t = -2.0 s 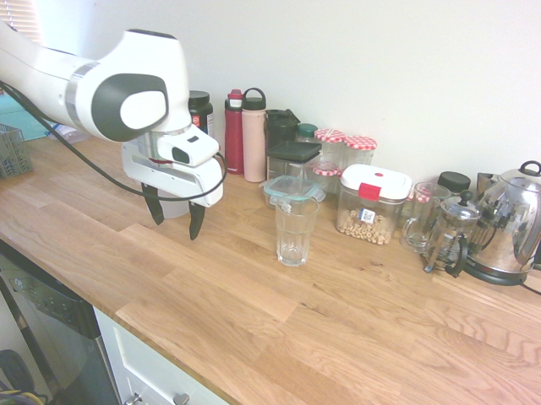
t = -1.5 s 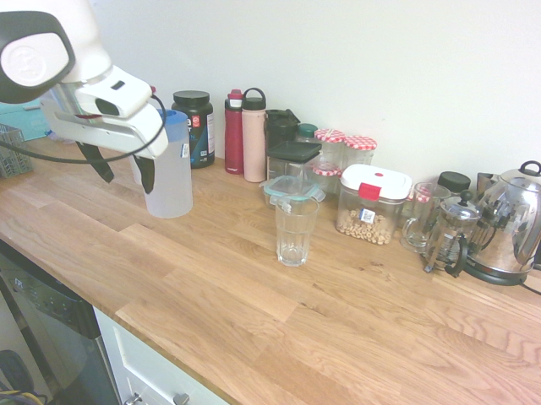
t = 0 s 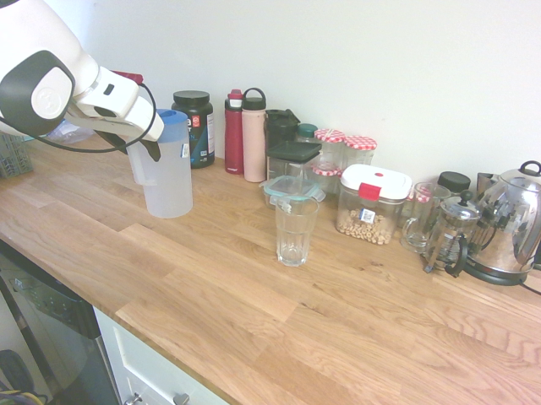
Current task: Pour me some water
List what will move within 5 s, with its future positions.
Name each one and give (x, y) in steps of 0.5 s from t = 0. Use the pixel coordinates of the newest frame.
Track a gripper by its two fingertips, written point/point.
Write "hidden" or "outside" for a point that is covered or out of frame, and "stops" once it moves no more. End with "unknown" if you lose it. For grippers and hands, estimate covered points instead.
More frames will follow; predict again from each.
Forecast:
translucent pitcher with blue lid: (164, 165) (166, 163) (169, 162) (171, 160) (173, 154) (189, 164) (225, 180) (244, 182) (283, 191) (310, 208) (333, 225)
gripper: (159, 155)/(128, 148) (156, 148)/(137, 144) (151, 146)/(144, 145) (154, 145)/(151, 144) (157, 133)/(153, 132) (177, 141)/(172, 140) (216, 155)/(211, 154) (234, 148)/(229, 147) (288, 159)/(282, 158) (324, 174)/(318, 174) (354, 184)/(349, 185)

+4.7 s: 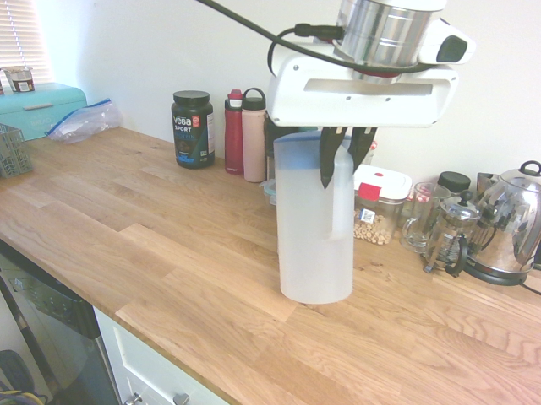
translucent pitcher with blue lid: (315, 215) (339, 227) (358, 235) (359, 236) (359, 230) (350, 215) (271, 173) (224, 157) (192, 150) (181, 155) (171, 160)
gripper: (334, 177)/(328, 178) (363, 184)/(358, 185) (369, 187)/(365, 189) (363, 186)/(359, 189) (360, 180)/(356, 183) (363, 164)/(358, 167) (293, 136)/(286, 137) (207, 136)/(201, 135) (170, 112)/(165, 111) (143, 130)/(139, 129) (147, 146)/(144, 146)

